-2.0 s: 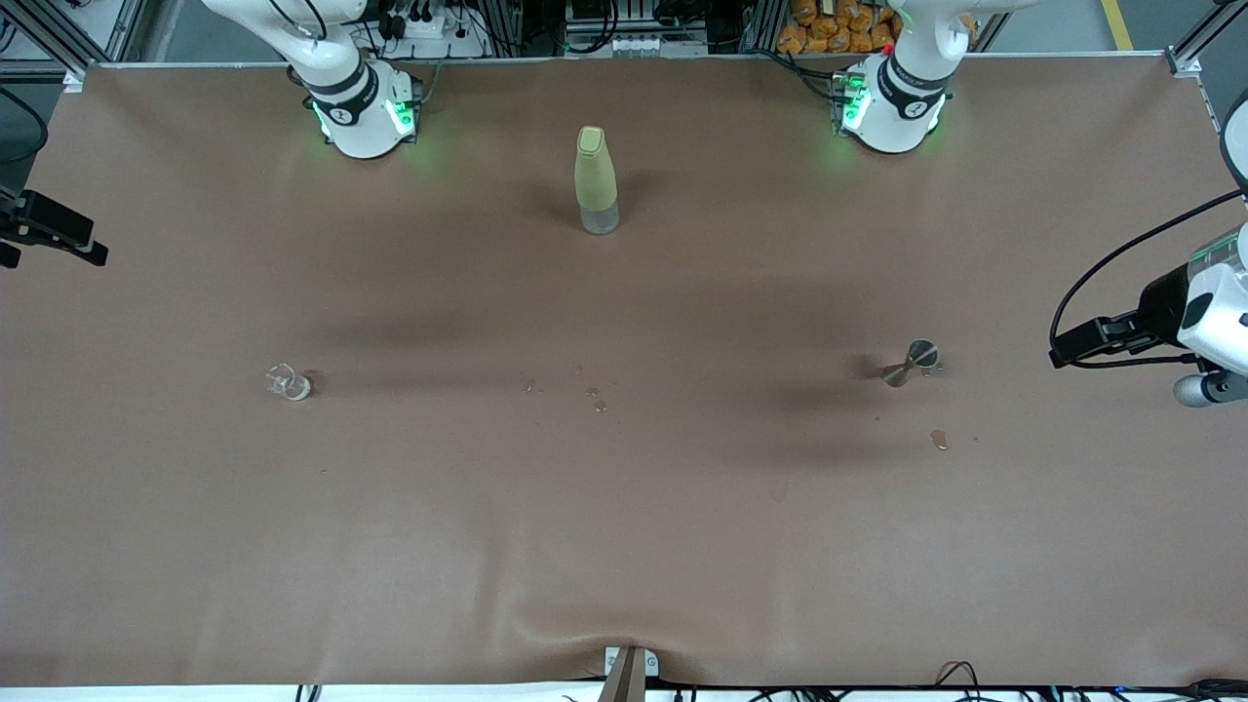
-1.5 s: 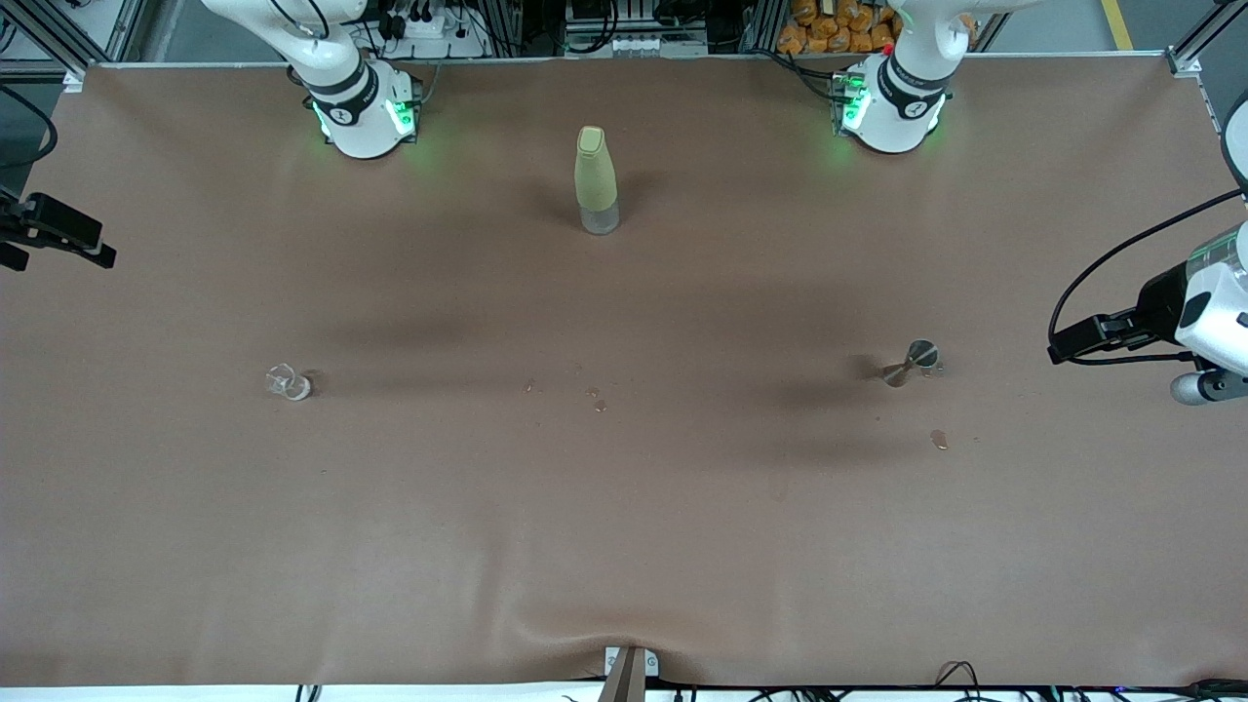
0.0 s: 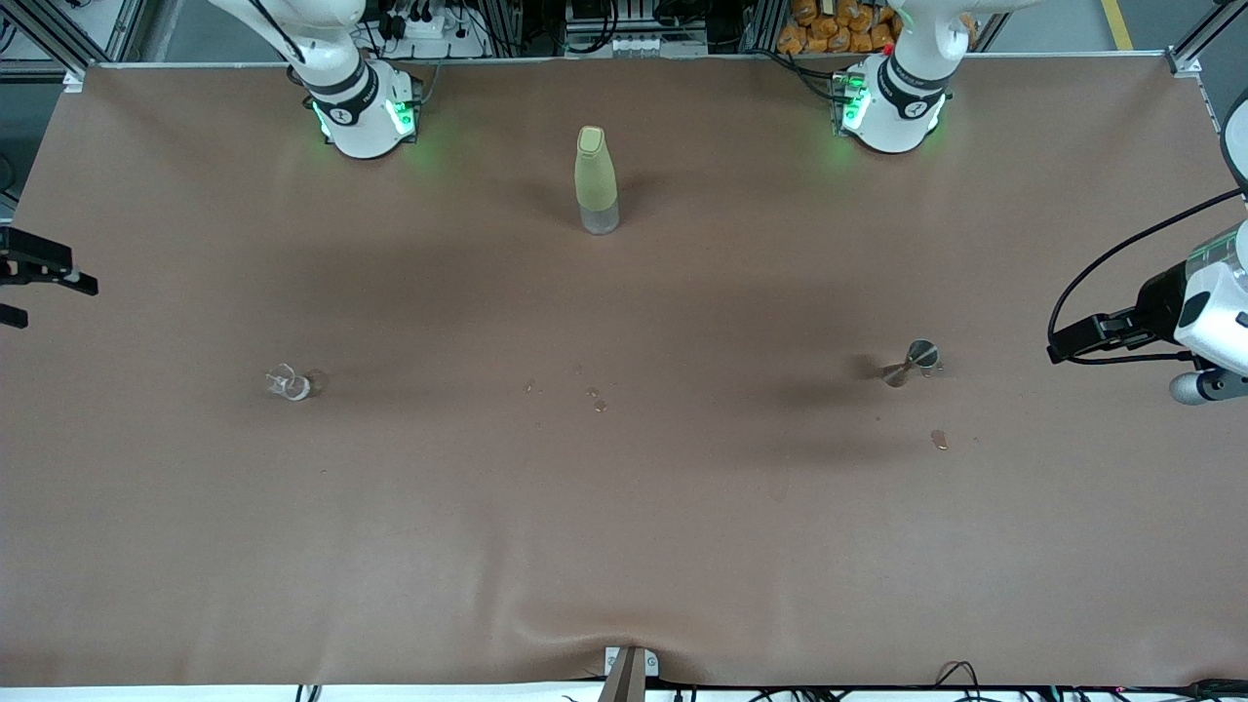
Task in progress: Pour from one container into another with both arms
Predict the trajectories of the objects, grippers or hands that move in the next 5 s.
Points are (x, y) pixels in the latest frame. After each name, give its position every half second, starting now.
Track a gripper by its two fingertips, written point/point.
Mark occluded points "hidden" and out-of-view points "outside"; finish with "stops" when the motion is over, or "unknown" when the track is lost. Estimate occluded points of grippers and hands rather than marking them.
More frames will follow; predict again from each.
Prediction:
robot's right gripper: (29, 318)/(95, 289) (69, 340)/(111, 294) (129, 369)/(152, 313) (194, 392)/(208, 337) (230, 398)/(242, 345) (258, 397)/(268, 346) (270, 404)/(279, 354) (280, 408)/(289, 359) (283, 406)/(291, 361) stops

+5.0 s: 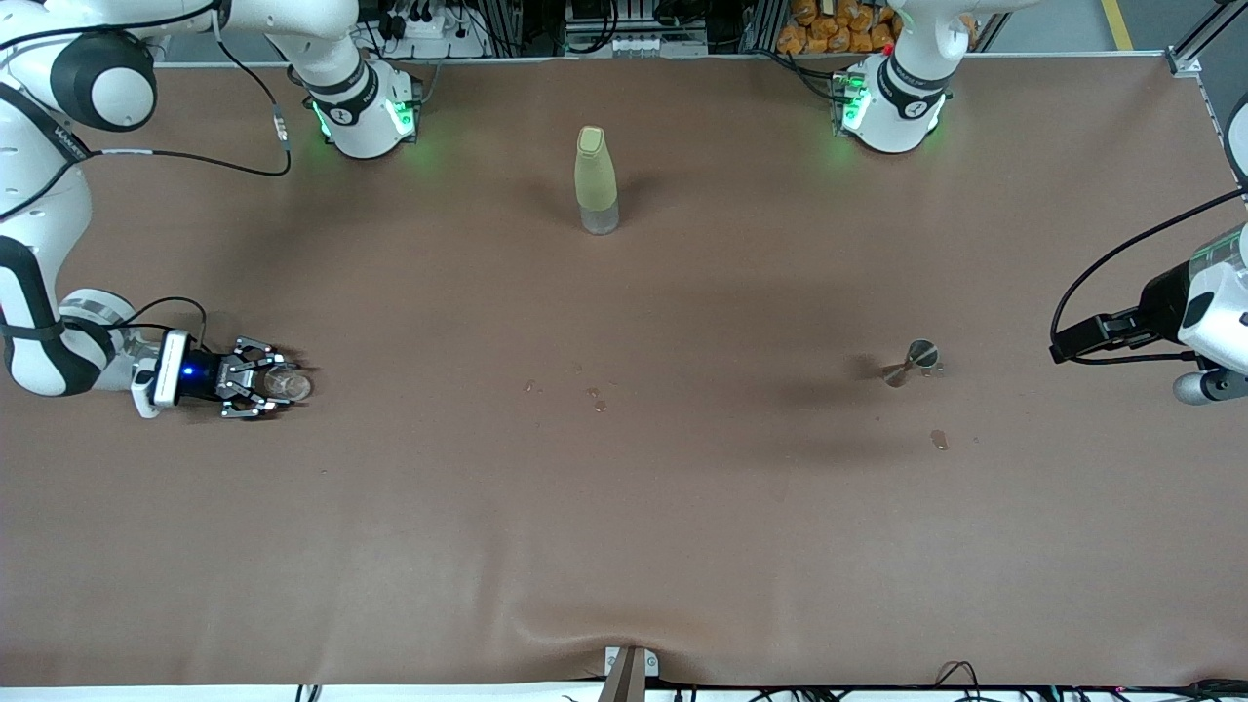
small clear glass beaker: (289, 382) (289, 385) (290, 387) (291, 390) (297, 412) (321, 430) (348, 444) (352, 427) (360, 391) (356, 385) (368, 377)
robot's left gripper: (1057, 357)/(1124, 343) (1058, 356)/(1127, 344) (1085, 350)/(1156, 348) (1114, 335)/(1170, 356) (1116, 337)/(1155, 378) (1077, 341)/(1102, 390) (1026, 350)/(1040, 404) (980, 352)/(986, 407) (948, 352)/(953, 404) (932, 352)/(936, 400) (917, 351)/(921, 397)
robot's right gripper: (289, 401)/(296, 367) (287, 401)/(293, 368) (290, 395)/(294, 368) (293, 403)/(297, 375) (295, 423)/(298, 392) (328, 449)/(331, 417) (359, 465)/(361, 430) (362, 449)/(364, 413) (372, 408)/(373, 372) (368, 404)/(369, 367) (362, 398)/(366, 360)

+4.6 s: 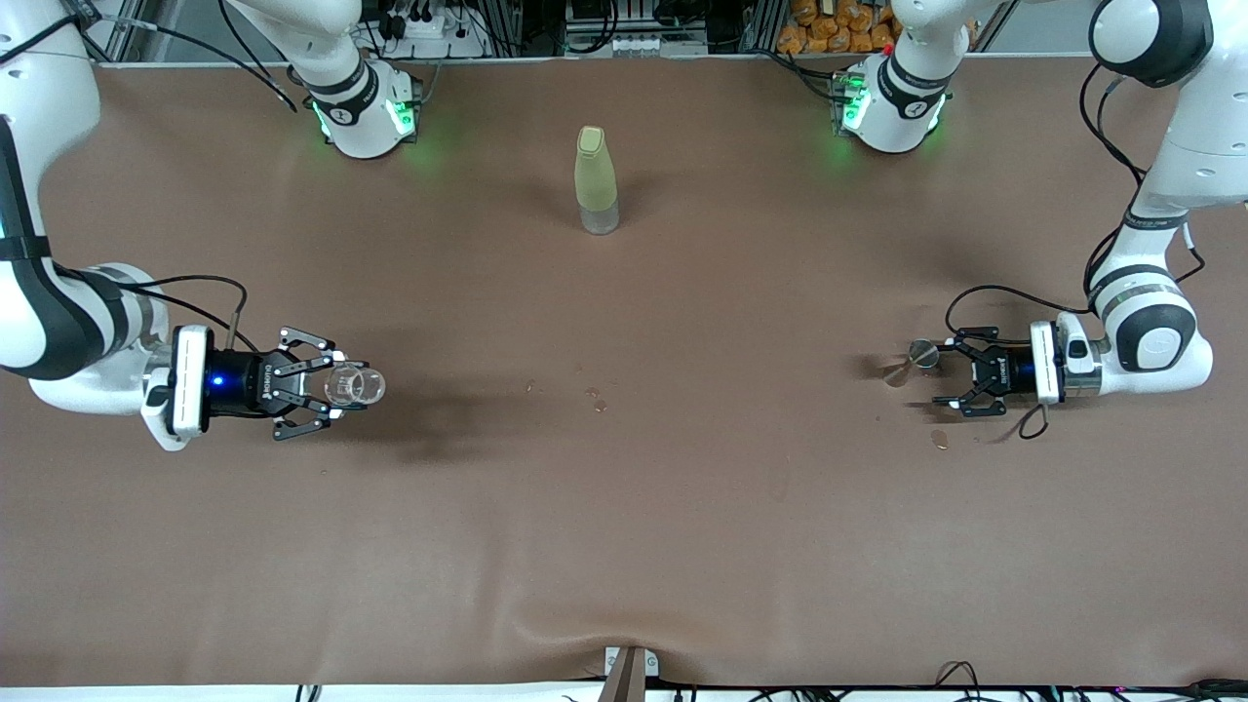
small clear glass beaker: (355, 384) (371, 376) (387, 367) (404, 359) (417, 353) (420, 353) (447, 348) (504, 336) (561, 324) (608, 322) (642, 341)
metal jigger: (913, 363) (913, 363) (913, 363) (913, 364) (912, 368) (911, 376) (883, 384) (817, 393) (751, 401) (701, 406) (680, 406)
robot's left gripper: (929, 352)/(933, 399) (914, 353)/(917, 393) (903, 355)/(905, 389) (902, 357)/(904, 387) (900, 361)/(901, 384) (901, 373)/(902, 385) (880, 386)/(880, 398) (803, 407)/(803, 419) (724, 410)/(725, 423) (689, 411)/(690, 424) (664, 410)/(666, 423)
robot's right gripper: (366, 404)/(368, 367) (365, 397)/(369, 357) (397, 400)/(402, 362) (414, 377)/(419, 339) (427, 374)/(432, 337) (432, 374)/(436, 337) (445, 368)/(448, 331) (500, 352)/(502, 315) (586, 344)/(592, 308) (613, 347)/(623, 310) (653, 366)/(667, 330)

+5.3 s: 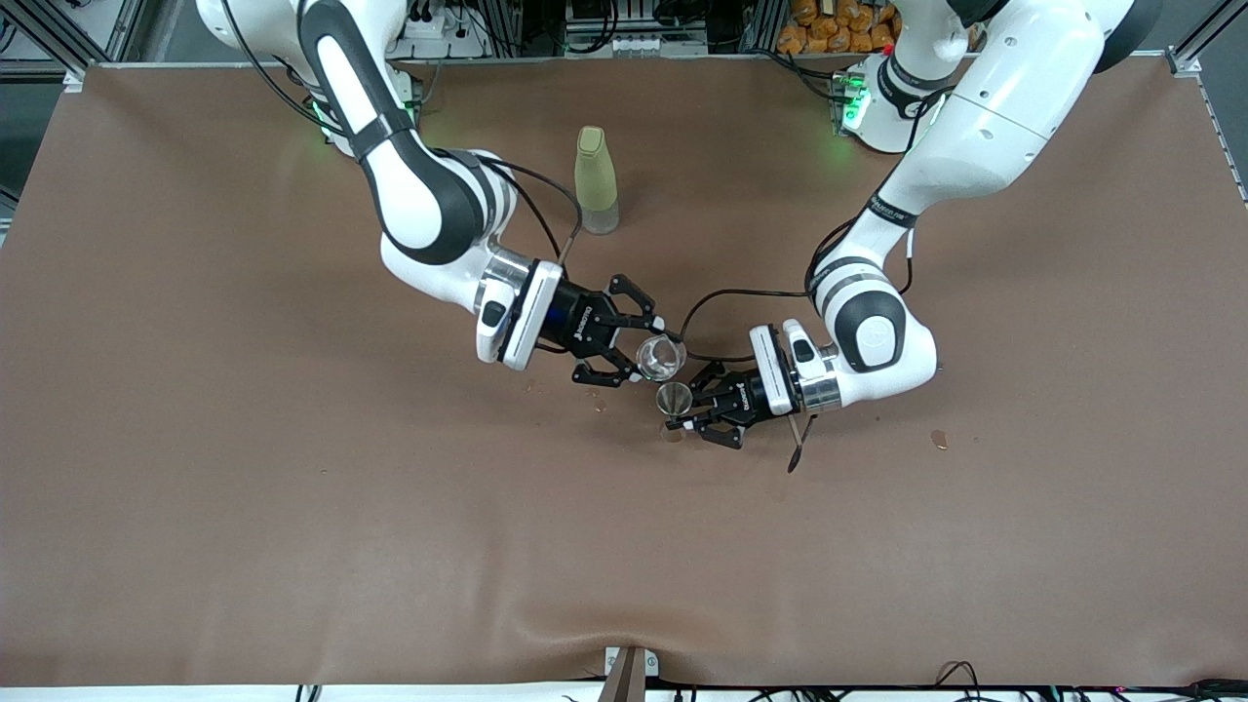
small clear glass beaker: (661, 357) (670, 367) (695, 368) (704, 367) (699, 372) (705, 372) (708, 370) stops
robot's right gripper: (668, 378)/(683, 344) (675, 389)/(692, 357) (702, 391)/(719, 359) (713, 379)/(731, 351) (702, 391)/(719, 365) (709, 391)/(727, 366) (709, 391)/(726, 369) (710, 390)/(726, 370) (717, 384)/(732, 365) stops

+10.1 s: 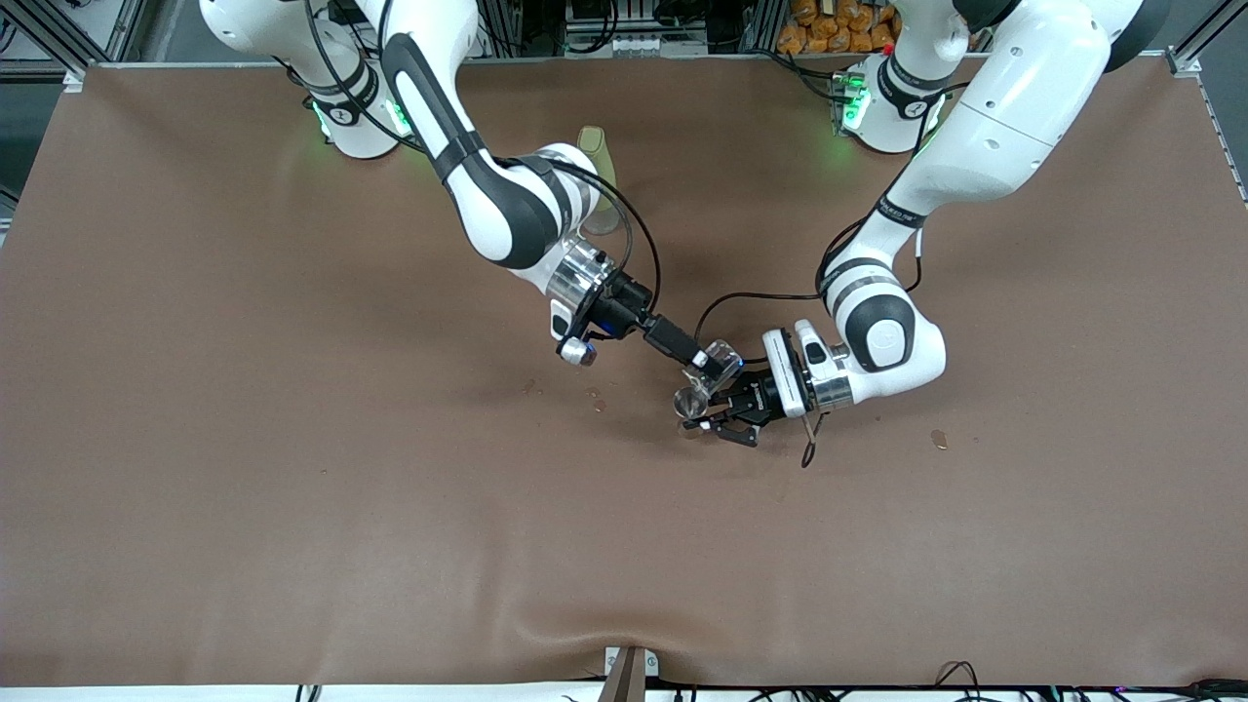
small clear glass beaker: (714, 369) (705, 374) (645, 403) (535, 419) (393, 403) (330, 389) (272, 379) (277, 384) (289, 386) stops
metal jigger: (688, 408) (692, 410) (724, 416) (808, 400) (894, 368) (928, 364) (957, 361) stops
robot's left gripper: (680, 412)/(683, 424) (681, 412)/(684, 424) (715, 423)/(719, 435) (795, 402)/(798, 414) (884, 369)/(887, 381) (935, 360)/(939, 372) stops
robot's right gripper: (720, 376)/(724, 376) (713, 383)/(721, 378) (644, 419)/(658, 409) (545, 435)/(555, 416) (394, 414)/(398, 388) (306, 393)/(312, 364) (275, 396)/(282, 367) (284, 400)/(290, 373) (284, 405)/(291, 369) (259, 414)/(265, 361) (213, 398)/(210, 345)

